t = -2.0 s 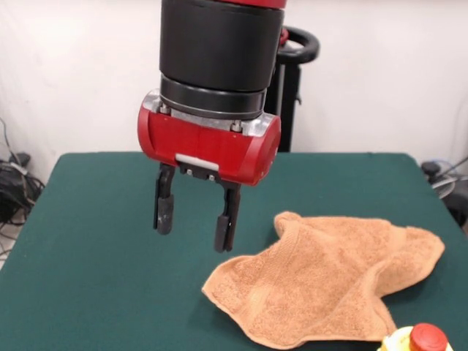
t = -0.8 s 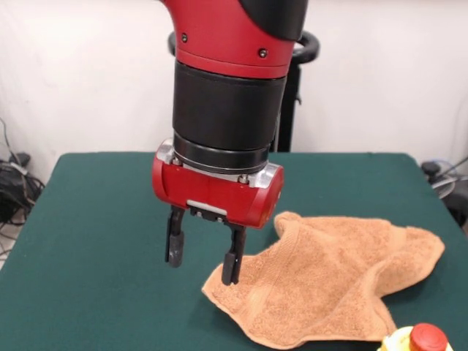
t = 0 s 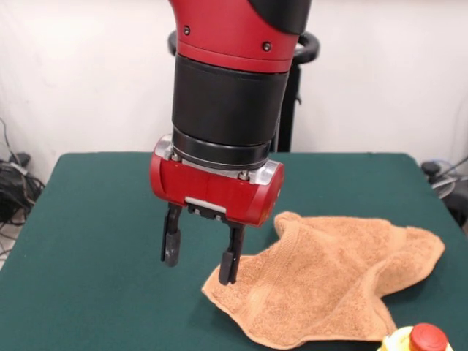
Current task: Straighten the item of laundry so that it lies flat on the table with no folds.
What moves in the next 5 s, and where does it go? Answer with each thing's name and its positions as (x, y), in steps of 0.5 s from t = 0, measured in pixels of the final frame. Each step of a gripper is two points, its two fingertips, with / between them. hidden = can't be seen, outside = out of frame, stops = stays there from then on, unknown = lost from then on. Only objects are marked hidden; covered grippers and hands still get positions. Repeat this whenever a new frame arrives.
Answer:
gripper: (222, 277)/(182, 265) (218, 276)/(178, 264) (217, 268)/(175, 256) (216, 265)/(174, 253) (217, 268)/(175, 256) (217, 271)/(176, 259) (215, 277)/(173, 265) (211, 250)/(168, 238) (138, 148)/(94, 136) outside (16, 105)/outside

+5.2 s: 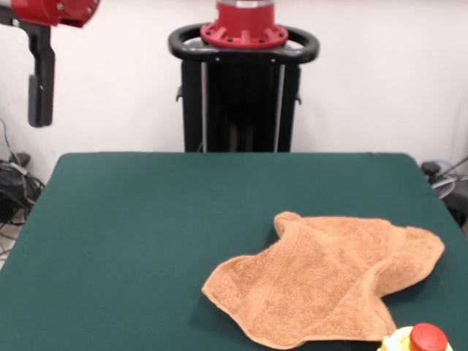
gripper: (33, 119)/outside (70, 164)/(27, 151) (146, 209)/(100, 196) (212, 231)/(167, 218) (180, 228)/(136, 214) (157, 226)/(114, 212) (170, 227)/(127, 214) (177, 228)/(134, 214) (181, 223)/(139, 210) (203, 205)/(160, 193) (254, 172)/(212, 163)

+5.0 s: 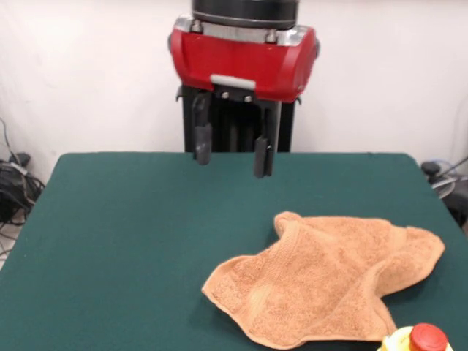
gripper: (254, 172)/(212, 163) (280, 158)/(238, 151) (279, 156)/(237, 149) (276, 169)/(236, 161) (268, 193)/(230, 185) (196, 222)/(161, 211) (156, 249)/(124, 237) (164, 270)/(133, 258) (172, 273)/(142, 261) (204, 267)/(171, 256) (255, 258)/(218, 247)

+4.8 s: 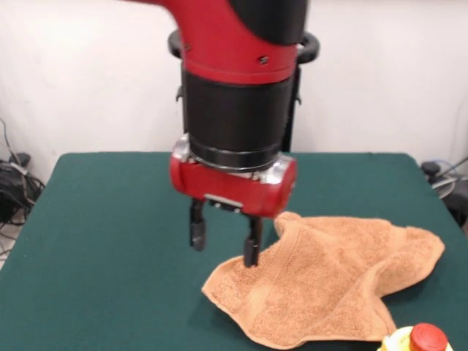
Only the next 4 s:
gripper: (234, 262)/(198, 252) (259, 258)/(221, 247) (243, 271)/(208, 259) (237, 295)/(203, 283) (222, 327)/(189, 314) (211, 335)/(179, 322) (209, 341)/(176, 328) (209, 346)/(175, 333) (215, 325)/(180, 311)

